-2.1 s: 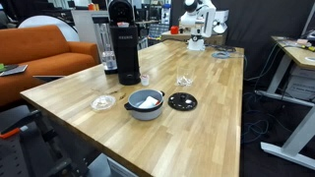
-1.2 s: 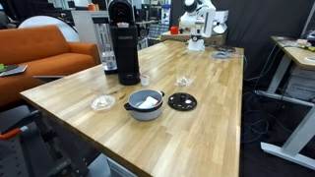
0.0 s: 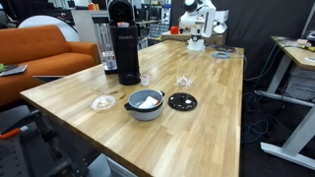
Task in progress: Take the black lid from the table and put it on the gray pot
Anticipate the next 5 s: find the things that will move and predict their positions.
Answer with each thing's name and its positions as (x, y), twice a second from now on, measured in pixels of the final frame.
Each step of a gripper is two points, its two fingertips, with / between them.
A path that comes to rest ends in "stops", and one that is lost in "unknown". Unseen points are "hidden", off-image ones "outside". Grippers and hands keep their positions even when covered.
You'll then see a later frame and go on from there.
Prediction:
gripper: outside (146, 19)/(119, 20) (152, 26)/(125, 26) (153, 27)/(126, 27) (165, 39)/(139, 38) (180, 43)/(155, 43) (179, 42)/(154, 43) (189, 36)/(166, 37) (191, 56)/(169, 53) (191, 73)/(171, 68) (192, 77)/(172, 72)

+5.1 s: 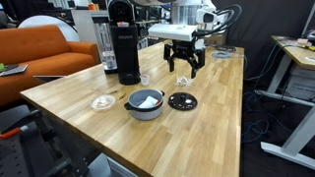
black lid: (183, 101) (183, 101) (183, 101) (183, 101) (183, 101) (183, 101) (182, 101) (183, 101) (185, 100) (192, 96) (191, 91)
gripper: (192, 77)/(172, 72) (193, 88)/(174, 81) (193, 96)/(175, 88) (194, 98)/(176, 90) (194, 98)/(176, 90) (191, 102)/(173, 93) (189, 100)/(177, 94) (186, 99)/(180, 96) (188, 98)/(181, 95) (196, 94)/(189, 91) (197, 88)/(190, 85)

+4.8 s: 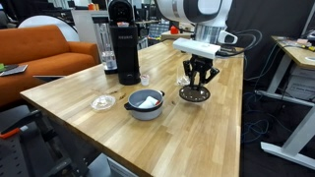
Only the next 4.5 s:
black lid: (194, 93) (185, 88) (170, 85) (157, 87) (148, 91) (148, 92) (146, 97) stops
gripper: (198, 90)/(192, 88) (189, 85)/(183, 82) (173, 82)/(166, 79) (159, 83)/(152, 81) (152, 86)/(145, 84) (153, 88)/(146, 85) (150, 92)/(144, 90) (155, 93)/(144, 89) (161, 92)/(142, 84) (162, 83)/(143, 76)

